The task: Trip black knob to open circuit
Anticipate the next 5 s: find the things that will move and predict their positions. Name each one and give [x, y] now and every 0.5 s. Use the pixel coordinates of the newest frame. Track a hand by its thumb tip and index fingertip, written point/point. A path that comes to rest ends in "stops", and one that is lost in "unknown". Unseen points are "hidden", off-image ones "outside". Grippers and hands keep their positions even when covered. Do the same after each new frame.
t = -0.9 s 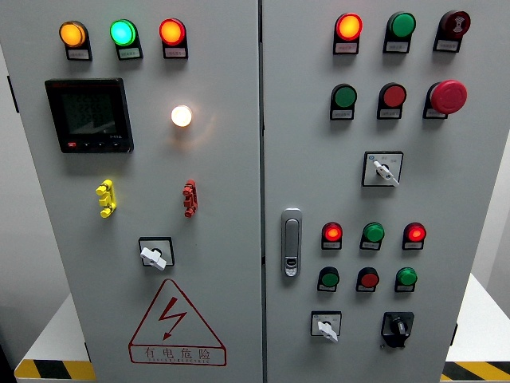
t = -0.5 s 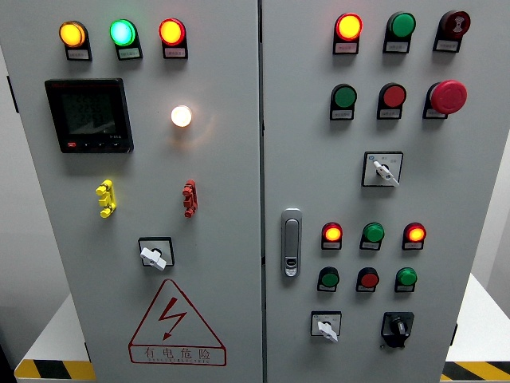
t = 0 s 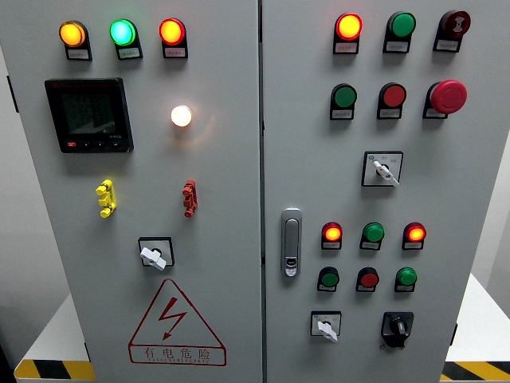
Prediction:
robot hand: outside outside outside outside outside [429, 381]/[436, 365] [423, 381]/[430, 355] [414, 379]/[421, 345] [406, 376]/[412, 343] [400, 375]/[406, 342] [397, 375]/[403, 342]

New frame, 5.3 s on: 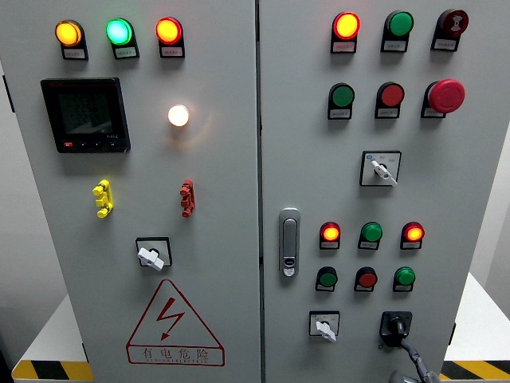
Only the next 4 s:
robot hand: [394, 376]/[402, 342] [391, 376]/[399, 343] [387, 374]/[396, 342] [385, 374]/[394, 342] [388, 375]/[396, 343] [401, 378]/[407, 346] [412, 381]/[418, 349] outside outside

